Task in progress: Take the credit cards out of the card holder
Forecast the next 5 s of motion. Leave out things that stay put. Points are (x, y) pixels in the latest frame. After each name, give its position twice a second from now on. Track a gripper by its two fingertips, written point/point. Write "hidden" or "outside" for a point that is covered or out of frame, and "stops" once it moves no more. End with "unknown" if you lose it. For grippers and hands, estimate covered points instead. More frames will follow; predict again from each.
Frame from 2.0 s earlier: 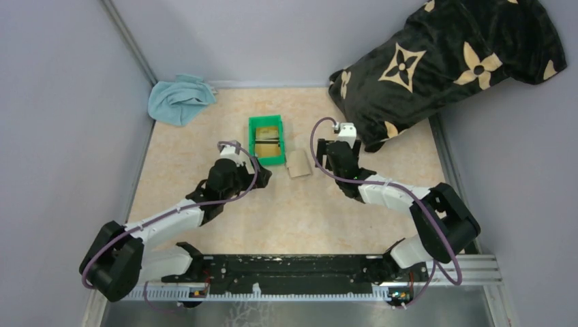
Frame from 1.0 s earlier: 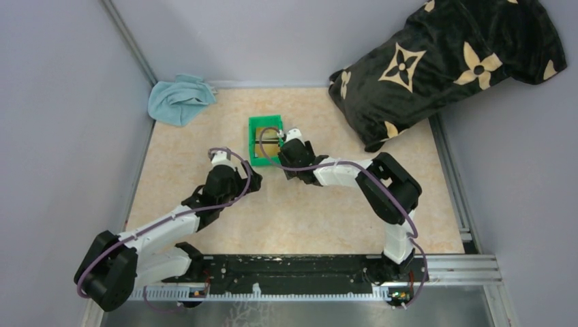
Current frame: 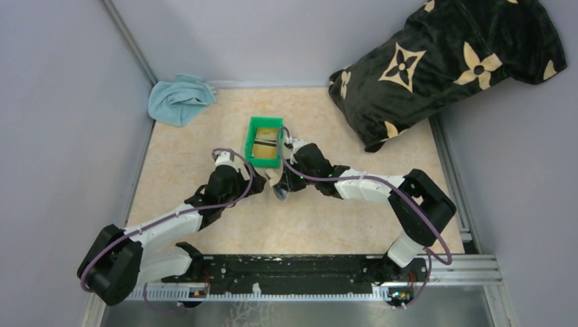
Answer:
beige card holder: (278, 185) (280, 194) (286, 192) (288, 194) (281, 190) stops
robot's left gripper: (244, 184)/(264, 179) (247, 187)/(267, 182) (257, 183)/(275, 178) (263, 188)/(278, 182) (270, 180)/(285, 175) (267, 182)/(285, 176) (261, 179)/(274, 174) (272, 187)/(272, 187) (273, 198)/(273, 198) stops
robot's right gripper: (279, 184)/(281, 184) (275, 200)/(287, 200) (290, 192)/(291, 192) (283, 194)/(288, 197) (293, 188)/(299, 188) (291, 184)/(291, 183) (281, 194)/(281, 194) (282, 192)/(282, 192) (276, 171)/(287, 168) (280, 188)/(289, 183) (284, 192)/(293, 187)

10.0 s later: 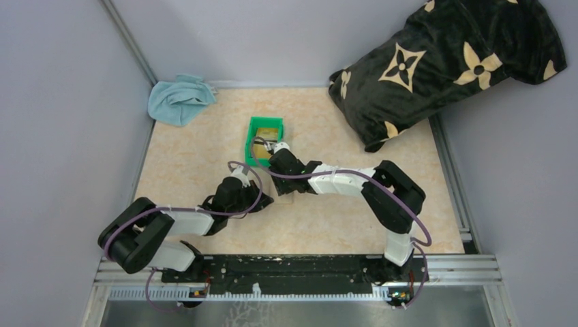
beige card holder: (282, 189) (282, 189) (284, 191) (287, 194) (288, 194) (293, 192) (290, 191) (293, 194) (299, 195) (305, 196) (304, 194)
robot's left gripper: (272, 200)/(272, 200) (271, 201)/(271, 201) (270, 204)/(270, 204) (268, 203)/(269, 203) (282, 205)/(286, 204) (291, 204)/(293, 204) (284, 199)/(291, 199) (278, 190)/(289, 190) (282, 195)/(284, 195) (266, 198)/(279, 197) (287, 170)/(287, 170)
robot's right gripper: (279, 189)/(287, 185) (284, 188)/(286, 187) (288, 187)/(289, 187) (291, 191)/(292, 191) (291, 192)/(292, 191) (296, 191)/(297, 190) (298, 183)/(300, 183) (296, 179)/(297, 179) (302, 179)/(304, 179) (314, 183)/(315, 183) (315, 182)/(316, 182)

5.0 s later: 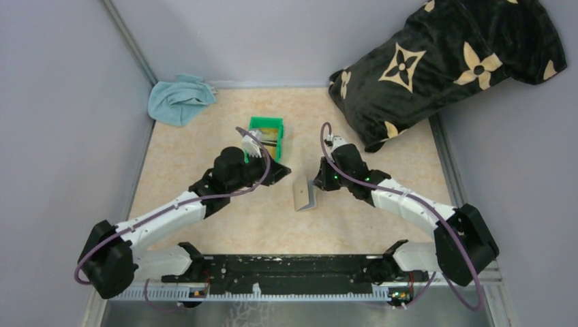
robot's left gripper: (290, 170)/(290, 170) (301, 181)/(303, 182) (303, 204)/(303, 204) (306, 204)/(306, 204) (306, 204)/(306, 204) (303, 206)/(303, 206) (295, 210)/(295, 210) (300, 209)/(300, 209) (300, 209)/(300, 209) (300, 209)/(300, 209) (296, 211)/(296, 211)
robot's right gripper: (315, 182)/(316, 181) (312, 179)/(313, 179) (321, 184)/(330, 184) (331, 180)/(331, 180) (323, 194)/(323, 193) (322, 193)/(322, 193) (322, 192)/(322, 192) (323, 191)/(323, 191) (318, 192)/(318, 192) (307, 197)/(307, 197) (311, 193)/(312, 193)

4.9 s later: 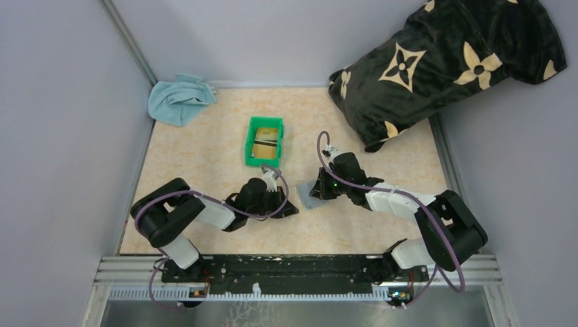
beige card holder: (312, 194) (311, 196) (311, 196) (308, 195) (300, 200) (295, 207) stops
robot's left gripper: (298, 210)/(298, 210) (293, 211)/(293, 211) (294, 211)/(294, 211) (295, 211)/(295, 211) (293, 212)/(293, 212) (272, 217)/(272, 217) (275, 219)/(275, 219) (278, 211)/(278, 211) (282, 216)/(282, 216) (287, 215)/(287, 215) (288, 215)/(288, 215)
robot's right gripper: (310, 193)/(311, 193) (316, 192)/(319, 192) (312, 190)/(319, 190) (298, 200)/(306, 198) (292, 204)/(299, 202) (290, 206)/(297, 205) (290, 205)/(296, 204) (290, 205)/(296, 204) (291, 205)/(297, 204) (290, 206)/(297, 204) (289, 207)/(293, 206)

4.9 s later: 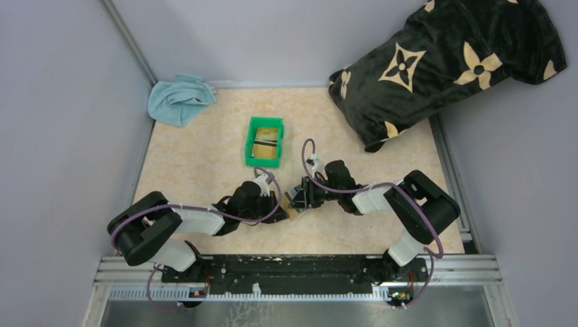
gold card with black stripe: (289, 206) (289, 206) (293, 204) (296, 202) (305, 193) (293, 158) (275, 136) (264, 138) (264, 137) (264, 141) hidden
robot's left gripper: (288, 215)/(288, 215) (287, 215)/(287, 215) (287, 215)/(287, 215) (287, 215)/(287, 215) (284, 214)/(285, 214) (277, 211)/(283, 212) (258, 198)/(273, 199) (241, 202)/(261, 200) stops
robot's right gripper: (288, 206)/(293, 205) (290, 208)/(293, 207) (297, 204)/(299, 204) (302, 201)/(303, 201) (311, 191)/(312, 191) (308, 152)/(309, 152) (275, 129)/(275, 129) (263, 141)/(263, 141) (265, 134)/(265, 134) (266, 131)/(266, 131) (265, 137)/(265, 137)

